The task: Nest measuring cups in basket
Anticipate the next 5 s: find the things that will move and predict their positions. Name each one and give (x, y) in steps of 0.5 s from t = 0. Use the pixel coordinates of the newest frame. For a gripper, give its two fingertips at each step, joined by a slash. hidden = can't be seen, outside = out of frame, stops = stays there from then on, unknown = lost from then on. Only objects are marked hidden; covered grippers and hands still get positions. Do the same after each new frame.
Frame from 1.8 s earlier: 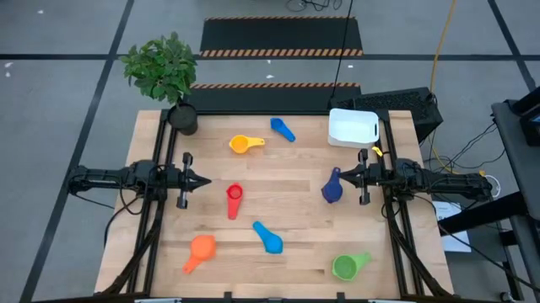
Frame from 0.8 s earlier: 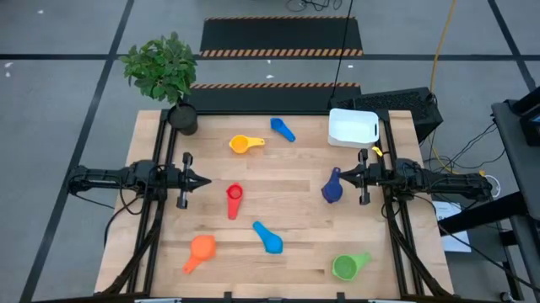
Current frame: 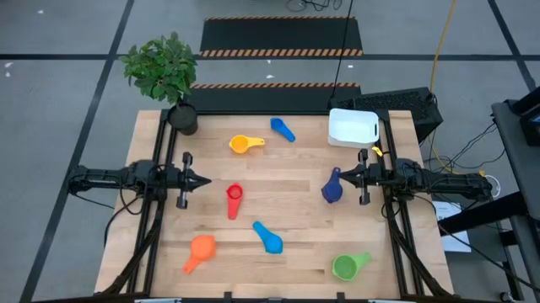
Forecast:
orange measuring cup: (200, 252) (200, 252) (200, 252) (200, 252) (200, 252) (200, 252) (202, 243) (202, 243) (203, 243) (204, 241) (206, 236)
robot's left gripper: (211, 181)/(211, 182) (210, 184)/(210, 184) (210, 191)/(210, 191) (220, 211)/(220, 211) (210, 248)/(209, 250) (197, 258)/(192, 266) (193, 264)/(188, 272) (190, 259)/(186, 267) (191, 260)/(187, 267) (194, 256)/(191, 264) (194, 254)/(194, 255)

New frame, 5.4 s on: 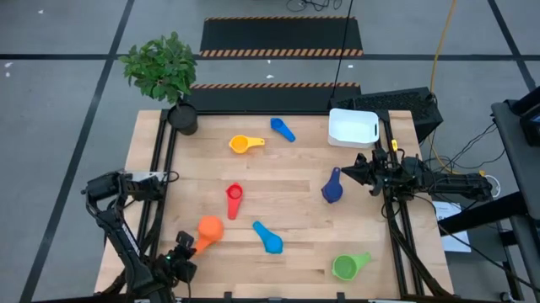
orange measuring cup: (208, 232) (228, 220) (256, 215) (273, 200) (288, 190) (293, 195) (298, 200) (305, 211) (309, 221) (307, 219) (300, 208)
robot's left gripper: (196, 250)/(196, 250) (212, 241)/(212, 241) (232, 233)/(232, 233) (251, 201)/(251, 201) (267, 197)/(267, 197) (275, 197)/(275, 197) (283, 207)/(283, 208) (285, 214)/(285, 214) (292, 223)/(292, 224) (292, 220)/(292, 221) (286, 203)/(287, 207)
robot's right gripper: (340, 172)/(340, 172) (340, 170)/(340, 170) (345, 167)/(345, 167) (354, 174)/(354, 174) (348, 182)/(348, 182) (341, 188)/(341, 188) stops

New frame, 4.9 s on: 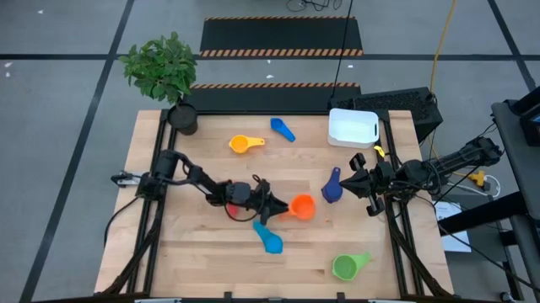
robot's left gripper: (287, 205)/(288, 210) (287, 202)/(287, 208) (283, 217)/(285, 227) (289, 212)/(294, 230) (285, 202)/(292, 223) (281, 200)/(289, 221) (289, 203)/(297, 224) (280, 194)/(288, 214) (287, 196)/(294, 217) (289, 198)/(295, 215) (290, 203)/(291, 210)

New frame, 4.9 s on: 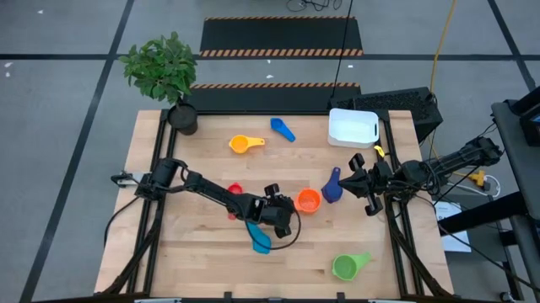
orange measuring cup: (305, 202) (300, 203) (291, 203) (285, 203) stops
robot's left gripper: (290, 203)/(292, 210) (285, 201)/(286, 209) (275, 198)/(276, 206) (265, 196)/(266, 204) (257, 193)/(258, 201) (249, 196)/(251, 205) (248, 207)/(251, 217) (266, 215)/(271, 225) stops
robot's right gripper: (338, 184)/(338, 184) (338, 184)/(338, 184) (337, 185)/(337, 185) (337, 185)/(337, 185) (330, 200)/(330, 200) (310, 233)/(310, 233) (343, 271)/(341, 260) (372, 271)/(368, 254) (369, 266)/(363, 246) (363, 267)/(358, 253) (357, 265)/(355, 258)

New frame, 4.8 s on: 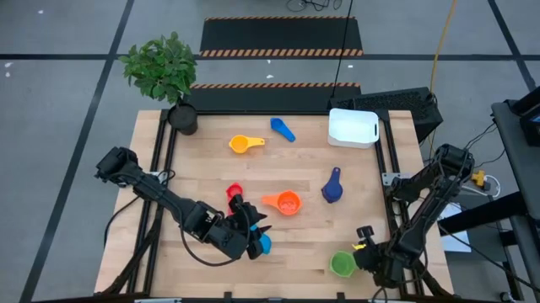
green measuring cup: (347, 263) (336, 257) (326, 246) (319, 238) (313, 230) (309, 227) (305, 225) stops
robot's left gripper: (268, 216)/(272, 225) (269, 212)/(273, 221) (272, 213)/(277, 222) (279, 215)/(284, 224) (285, 216)/(290, 225) (286, 220)/(290, 228) (285, 220)/(289, 229) (285, 221)/(289, 230) (289, 214)/(294, 222) (290, 218)/(292, 221) (290, 220)/(291, 221)
robot's right gripper: (360, 264)/(358, 256) (349, 262)/(348, 254) (337, 251)/(337, 243) (328, 228)/(329, 220) (322, 226)/(324, 219) (313, 224)/(316, 217) (312, 221)/(315, 214) stops

